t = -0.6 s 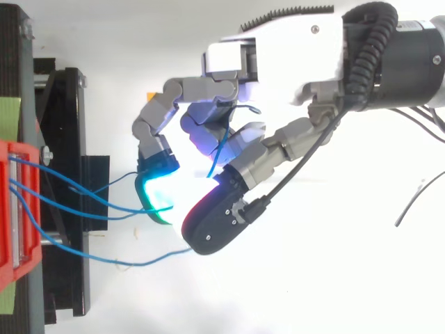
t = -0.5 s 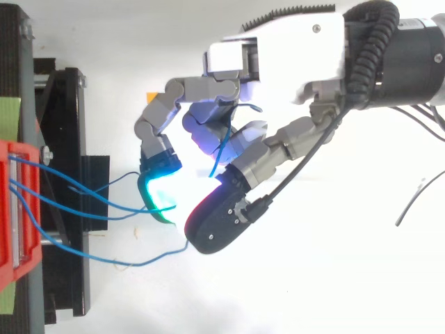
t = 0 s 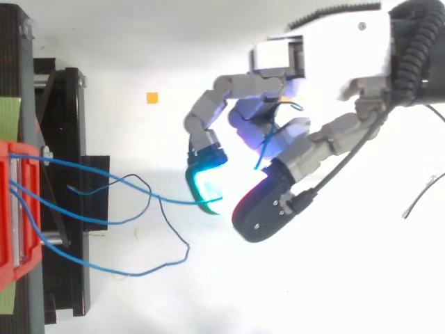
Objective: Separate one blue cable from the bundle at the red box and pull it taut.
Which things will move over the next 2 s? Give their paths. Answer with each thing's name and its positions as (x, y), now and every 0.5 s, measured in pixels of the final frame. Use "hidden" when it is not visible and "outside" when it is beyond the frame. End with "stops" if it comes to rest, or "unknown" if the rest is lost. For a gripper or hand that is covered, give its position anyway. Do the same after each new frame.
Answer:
blue cable: (175, 202) (177, 175) (180, 177) (181, 168) (181, 166)
blue cable: (115, 223) (115, 230) (114, 248) stops
blue cable: (110, 271) (96, 288) (88, 305) stops
robot's hand: (282, 159) (295, 148) (310, 162) (313, 143) (313, 143)

